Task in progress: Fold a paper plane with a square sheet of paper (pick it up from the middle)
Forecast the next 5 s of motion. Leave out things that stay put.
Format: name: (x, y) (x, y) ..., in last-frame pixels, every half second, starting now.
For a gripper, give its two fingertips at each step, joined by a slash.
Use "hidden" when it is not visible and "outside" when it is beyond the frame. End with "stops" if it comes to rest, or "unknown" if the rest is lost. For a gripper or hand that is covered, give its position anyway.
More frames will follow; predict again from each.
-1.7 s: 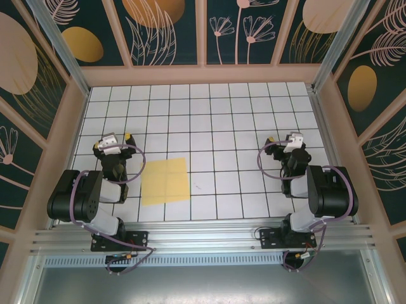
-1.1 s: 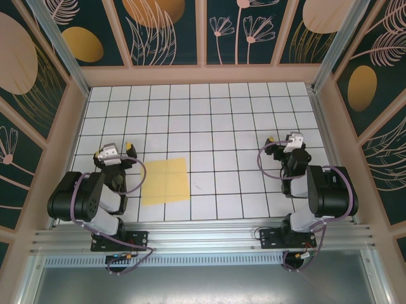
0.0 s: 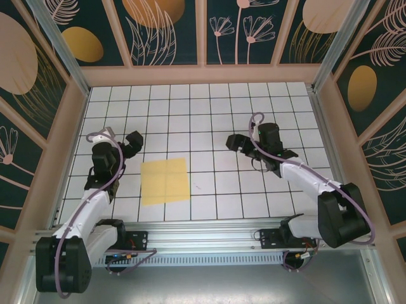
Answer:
yellow square paper sheet: (165, 181) (165, 181) (165, 181) (166, 181) (186, 178) (197, 174) (200, 170) (205, 166) stops
robot's left gripper: (120, 143)/(136, 133) (131, 153)/(145, 142) (122, 159)/(137, 146) (121, 161)/(136, 148) (132, 163)/(146, 153) (134, 164)/(148, 155) (137, 165)/(151, 156) (141, 165)/(154, 156) (151, 160)/(165, 153) (149, 154)/(164, 147) (146, 155)/(161, 148)
robot's right gripper: (229, 141)/(243, 145) (190, 155)/(206, 157) (158, 167)/(173, 167) (161, 172)/(176, 172) (188, 166)/(203, 165) (183, 180)/(200, 178) (190, 178)/(207, 178) (198, 168)/(215, 169) (198, 159)/(218, 159) (197, 160)/(217, 158) (197, 162)/(216, 160)

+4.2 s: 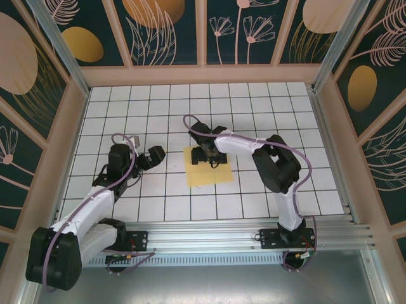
yellow square paper sheet: (207, 165) (207, 165) (207, 165) (207, 165) (207, 165) (207, 166) (199, 154) (204, 165) (208, 166) (213, 167) (214, 167)
robot's left gripper: (148, 158)/(163, 151) (149, 154)/(164, 147) (143, 155)/(158, 148) (143, 155)/(158, 148) (145, 155)/(160, 149) (145, 155)/(160, 149) (148, 156)/(162, 150) (156, 157)/(168, 151) (162, 156)/(172, 152) (171, 157)/(180, 154) (178, 160)/(186, 157)
robot's right gripper: (199, 161)/(219, 160) (196, 161)/(216, 159) (197, 163)/(216, 160) (197, 163)/(216, 160) (199, 162)/(215, 160) (202, 162)/(213, 161) (197, 149)/(205, 150) (206, 160)/(215, 163) (212, 158)/(223, 161) (217, 164)/(226, 167) (216, 162)/(225, 166)

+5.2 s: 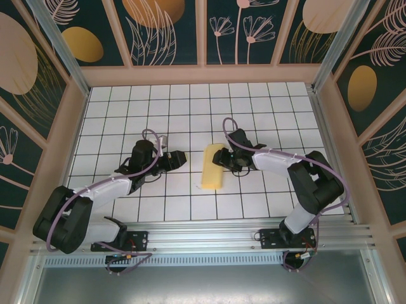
robot's left gripper: (178, 160)/(187, 157) (179, 161)/(187, 158) (179, 161)/(188, 157) (179, 161)/(188, 158) (180, 161)/(188, 158) (184, 160)/(189, 158) (199, 161)/(199, 161) (203, 162)/(203, 162) (204, 165)/(204, 165) stops
robot's right gripper: (216, 161)/(224, 165) (213, 164)/(223, 167) (212, 163)/(222, 166) (211, 163)/(222, 166) (211, 164)/(222, 166) (211, 164)/(223, 166) (211, 164)/(223, 167) (211, 164)/(223, 167) (211, 164)/(223, 167) (211, 162)/(224, 164) (211, 158)/(214, 159)

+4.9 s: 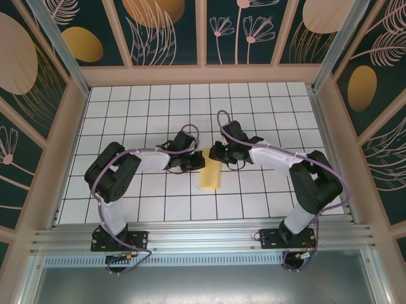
robot's right gripper: (211, 156)/(215, 157) (215, 166)/(218, 167) (216, 168)/(220, 169) (215, 169)/(218, 171) (217, 174)/(220, 176) (215, 179)/(218, 181) (214, 179)/(217, 181) (217, 185)/(220, 187) (217, 170)/(221, 172) (221, 168)/(225, 170) (220, 160)/(223, 161)

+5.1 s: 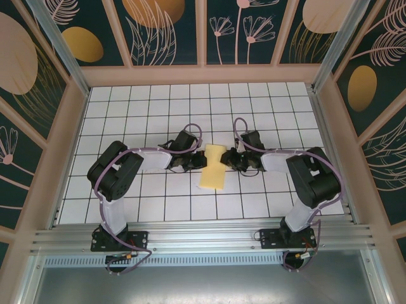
robot's left gripper: (205, 165)/(206, 165) (205, 165)/(206, 165) (205, 165)/(206, 165) (205, 165)/(206, 165) (205, 165)/(206, 165) (205, 165)/(206, 165) (205, 165)/(206, 165) (205, 165)/(206, 165) (205, 165)/(206, 165) (204, 165)/(206, 165) (195, 164)/(204, 162)
robot's right gripper: (221, 161)/(224, 163) (220, 158)/(224, 160) (220, 157)/(223, 159) (219, 150)/(222, 152) (219, 149)/(223, 151) (221, 148)/(225, 150) (223, 146)/(226, 148) (223, 146)/(226, 148) (228, 143)/(231, 146) (222, 147)/(226, 150) (222, 164)/(226, 166)

